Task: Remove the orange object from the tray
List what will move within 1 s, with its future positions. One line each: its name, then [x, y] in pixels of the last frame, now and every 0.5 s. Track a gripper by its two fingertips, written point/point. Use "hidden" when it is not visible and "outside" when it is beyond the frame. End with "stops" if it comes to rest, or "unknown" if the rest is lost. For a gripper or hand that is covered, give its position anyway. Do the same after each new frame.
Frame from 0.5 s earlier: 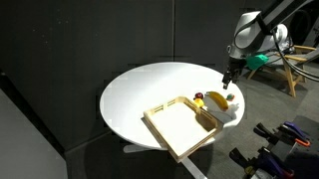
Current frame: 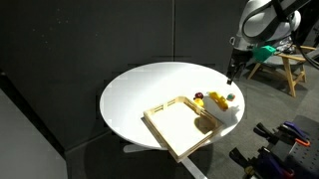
gripper: [237, 79]/[229, 84] [239, 73]/[231, 79] [240, 72]/[231, 77]

